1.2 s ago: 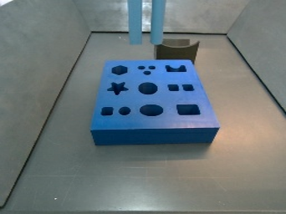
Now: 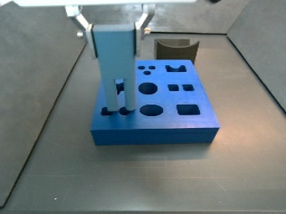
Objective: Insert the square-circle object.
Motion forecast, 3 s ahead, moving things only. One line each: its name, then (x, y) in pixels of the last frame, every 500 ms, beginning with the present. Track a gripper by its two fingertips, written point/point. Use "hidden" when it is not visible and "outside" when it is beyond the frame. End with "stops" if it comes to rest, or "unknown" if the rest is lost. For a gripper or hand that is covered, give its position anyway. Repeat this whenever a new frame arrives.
light blue two-pronged peg: (117, 64) (113, 66) (109, 69) (108, 69) (108, 76) (106, 88) (104, 94)
blue shape-sorter board: (152, 101) (152, 101) (152, 101) (152, 101) (150, 101) (147, 101) (145, 101)
robot gripper: (95, 58)/(138, 56) (91, 60)/(134, 58) (86, 63)/(129, 61) (85, 63)/(128, 61) (86, 69)/(127, 67) (86, 79)/(125, 78) (85, 86)/(123, 85)

